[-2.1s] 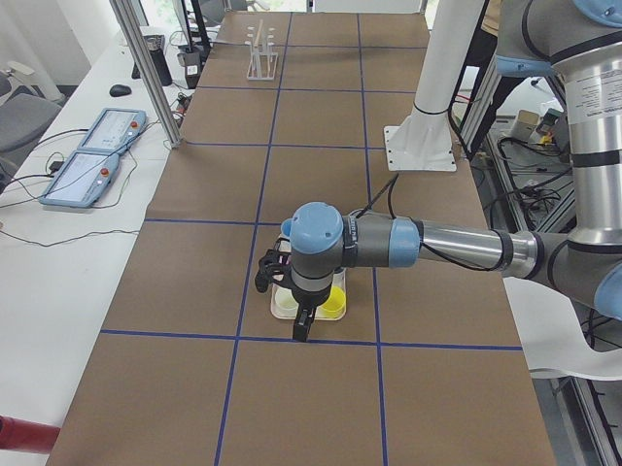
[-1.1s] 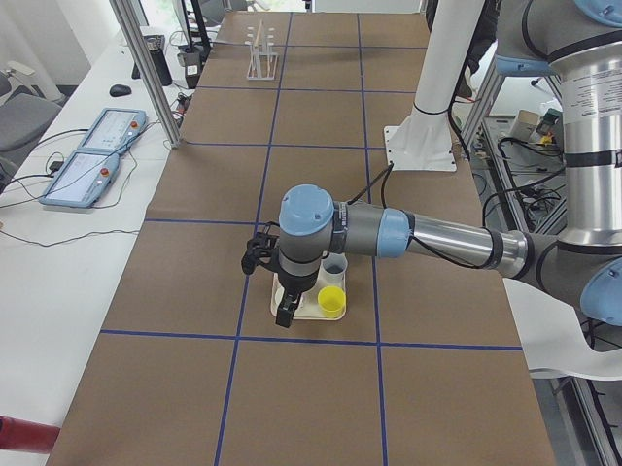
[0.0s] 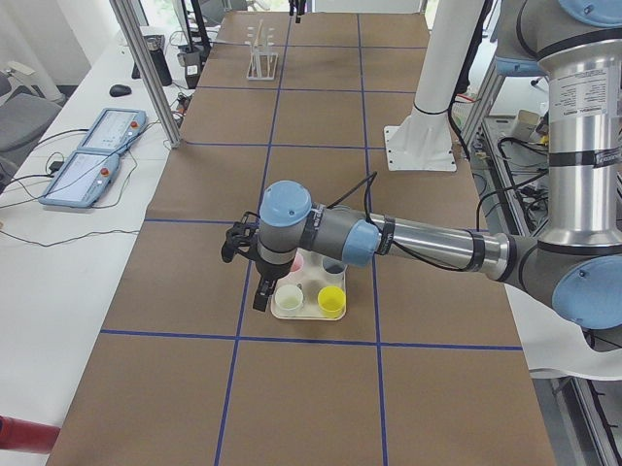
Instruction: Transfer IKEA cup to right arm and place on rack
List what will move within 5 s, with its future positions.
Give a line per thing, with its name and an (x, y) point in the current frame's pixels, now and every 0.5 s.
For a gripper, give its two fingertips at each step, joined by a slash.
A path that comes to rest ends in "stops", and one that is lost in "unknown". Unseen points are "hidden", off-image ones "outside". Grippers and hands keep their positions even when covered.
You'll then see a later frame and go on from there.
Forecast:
robot's left gripper: (261, 305)/(274, 274) (265, 323)/(274, 292) (277, 324)/(285, 295) (282, 318)/(288, 298) (286, 311)/(287, 306) (286, 307)/(287, 307) (263, 300)/(263, 299) (232, 247)/(232, 247) (229, 183)/(228, 182) (252, 134)/(252, 134) (277, 111)/(276, 111)
robot's right gripper: (299, 23)/(293, 16) (298, 26)/(292, 19) (299, 27)/(292, 20) (299, 27)/(293, 20) (299, 27)/(293, 21) (299, 28)/(293, 21) (293, 26)/(285, 18) (275, 35)/(264, 26) (271, 40)/(258, 31) (276, 61)/(259, 53) (284, 80)/(266, 72)

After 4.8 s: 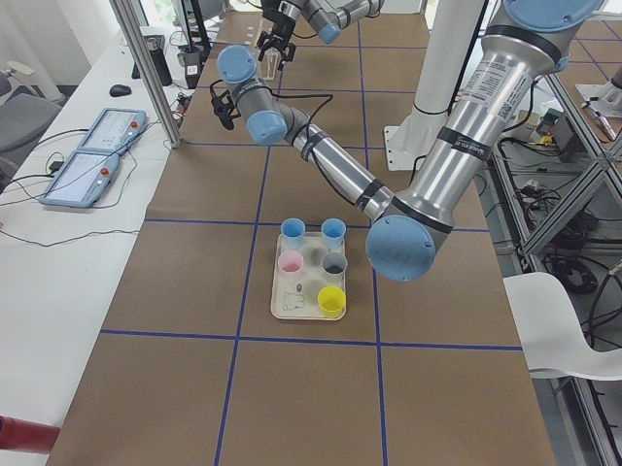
robot's left gripper: (267, 120)/(267, 120) (284, 104)/(284, 103) (291, 86)/(291, 85) (290, 83)/(290, 82) (290, 83)/(290, 83) (290, 82)/(290, 82) (292, 81)/(292, 81) stops
robot's right gripper: (280, 72)/(262, 63) (289, 85)/(269, 75) (295, 93)/(275, 81) (300, 93)/(280, 82) (300, 90)/(279, 78) (299, 90)/(278, 76) (299, 91)/(280, 78) (299, 91)/(280, 78) (298, 90)/(279, 77) (293, 89)/(278, 79) (292, 89)/(278, 79)

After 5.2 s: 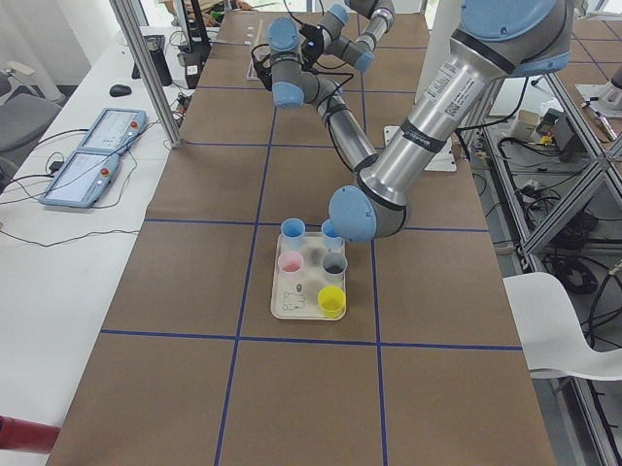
cream cup: hidden hidden hidden (269, 49) (271, 30) (272, 9) (272, 13) (272, 19) (272, 25) (272, 29) (271, 32)
robot's left gripper: (297, 85)/(292, 76) (296, 91)/(284, 68) (280, 118)/(272, 93) (266, 164)/(263, 137) (261, 192)/(261, 165) (262, 195)/(262, 167) stops
robot's right gripper: (292, 89)/(278, 79) (289, 90)/(276, 80) (280, 81)/(268, 70) (277, 60)/(266, 48) (276, 28)/(265, 18) (274, 6)/(264, 1) (272, 3)/(262, 4) (272, 9)/(263, 12) (273, 14)/(264, 17) (271, 17)/(262, 21) (271, 19)/(262, 23)

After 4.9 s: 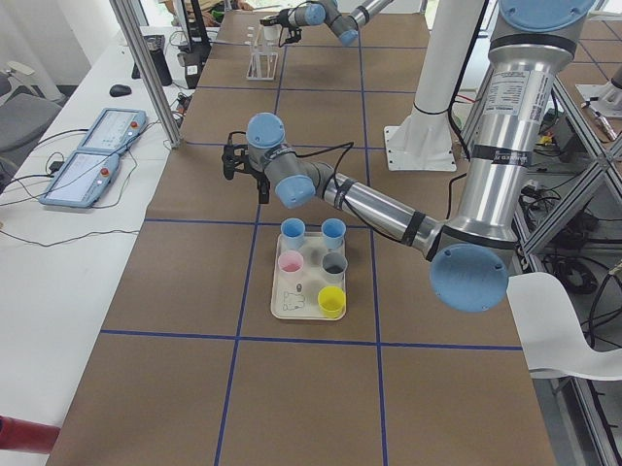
robot's left gripper: (263, 198)/(263, 170) (263, 198)/(263, 170) (263, 198)/(263, 171) (263, 198)/(263, 170) (262, 198)/(262, 171) (255, 208)/(259, 181) (251, 246)/(259, 219) (264, 276)/(272, 248) (273, 283)/(279, 257) (282, 284)/(287, 259) (286, 279)/(288, 267)
robot's right gripper: (271, 19)/(262, 22) (272, 20)/(263, 24) (272, 21)/(263, 25) (274, 20)/(261, 25) (271, 20)/(259, 24) (273, 30)/(259, 24) (281, 49)/(267, 34) (289, 59)/(277, 45) (293, 61)/(281, 48) stops

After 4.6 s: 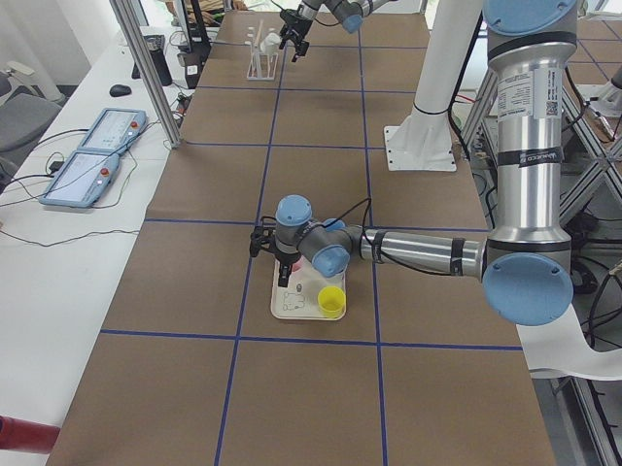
pink cup: (291, 265) (285, 261) (280, 257) (277, 255) hidden hidden hidden hidden hidden hidden hidden
robot's left gripper: (282, 284)/(287, 259) (288, 275)/(289, 269) (288, 266)/(288, 265) (266, 251)/(266, 250) (255, 187)/(255, 186) (263, 139)/(263, 138) (274, 108)/(274, 108) (285, 92)/(285, 91) (294, 82)/(294, 81) (298, 78)/(297, 78) (299, 79)/(298, 78)
robot's right gripper: (294, 62)/(282, 50) (294, 62)/(282, 50) (293, 62)/(281, 50) (287, 63)/(274, 51) (283, 65)/(269, 54) (287, 71)/(270, 62) (297, 79)/(278, 68) (302, 84)/(282, 72) stops

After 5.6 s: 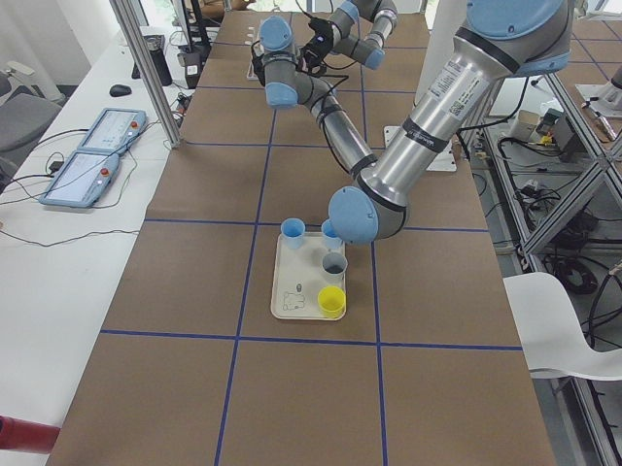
pink cup: hidden hidden hidden hidden hidden hidden (239, 12) (237, 17) (237, 21) (241, 24) (243, 25)
robot's left gripper: (299, 78)/(298, 77) (300, 82)/(293, 64) (289, 92)/(280, 66) (282, 112)/(274, 85) (282, 122)/(275, 96) (277, 132)/(273, 104) (277, 135)/(273, 108) stops
robot's right gripper: (300, 84)/(286, 74) (300, 85)/(286, 75) (289, 85)/(277, 74) (274, 69)/(263, 56) (260, 39)/(248, 27) (250, 9)/(237, 2) (239, 4)/(228, 2) (234, 11)/(224, 12) (241, 11)/(231, 13) (244, 15)/(234, 17) (247, 16)/(237, 18)

